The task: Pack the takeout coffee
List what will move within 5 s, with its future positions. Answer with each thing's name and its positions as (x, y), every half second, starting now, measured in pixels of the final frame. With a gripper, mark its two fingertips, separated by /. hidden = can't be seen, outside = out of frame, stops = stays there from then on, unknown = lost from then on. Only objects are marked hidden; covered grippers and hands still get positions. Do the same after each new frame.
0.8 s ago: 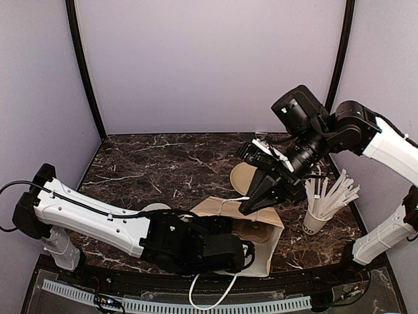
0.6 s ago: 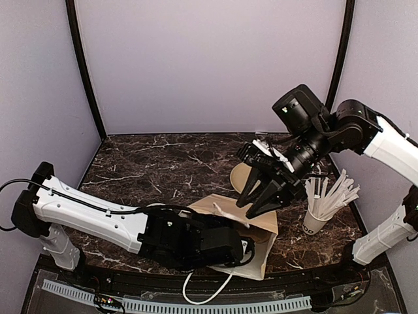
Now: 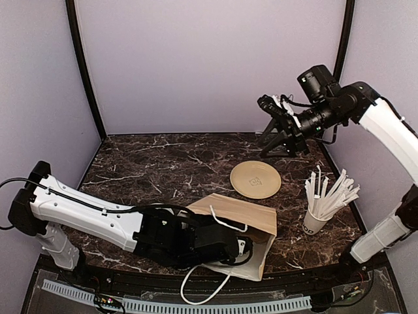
brown paper bag with white handles: (232, 237) (231, 237) (230, 238) (230, 238) (228, 243) (229, 242) (233, 231) (239, 219) (241, 214) (240, 213) (232, 217)
robot's left gripper: (217, 213)/(212, 237) (215, 213)/(212, 237) (215, 213)/(212, 236) (215, 212)/(211, 235) (214, 213)/(210, 237) (213, 222)/(208, 247) (218, 219)/(213, 244) (230, 209)/(229, 233) (238, 207)/(239, 228) (233, 209)/(236, 231) (226, 196)/(231, 228)
robot's right gripper: (261, 156)/(257, 145) (240, 173)/(241, 170) (230, 189)/(232, 186) (224, 200)/(226, 197) (223, 209)/(224, 207) (221, 223)/(221, 221) (223, 180)/(227, 175) (259, 108)/(265, 99) (275, 108)/(281, 97) (281, 104)/(287, 93) (281, 106)/(289, 94)

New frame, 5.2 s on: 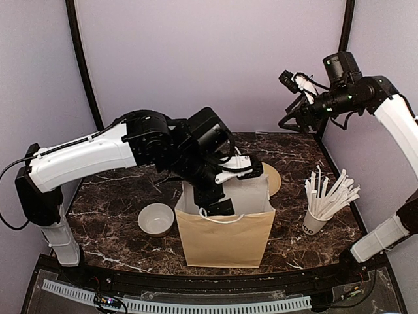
white paper-wrapped straw: (317, 198) (317, 198) (317, 198) (318, 198) (319, 198) (325, 170) (330, 138) (314, 115) (290, 127) (269, 167) (247, 218)
robot's left gripper: (226, 179)/(232, 213) (225, 145)/(234, 182) (214, 109)/(231, 147) (211, 110)/(230, 146) (207, 108)/(227, 144) (199, 97)/(222, 131) (181, 77)/(210, 105) (156, 80)/(188, 100) (143, 83)/(175, 99) (139, 87)/(171, 103) (137, 95)/(168, 111)
robot's right gripper: (280, 124)/(288, 111) (300, 155)/(303, 143) (316, 160)/(322, 152) (315, 168)/(320, 163) (317, 166)/(317, 166) (324, 132)/(324, 132) (337, 100)/(337, 100) (334, 69)/(334, 69) (318, 73)/(317, 73) (285, 114)/(285, 114) (256, 159)/(249, 143)

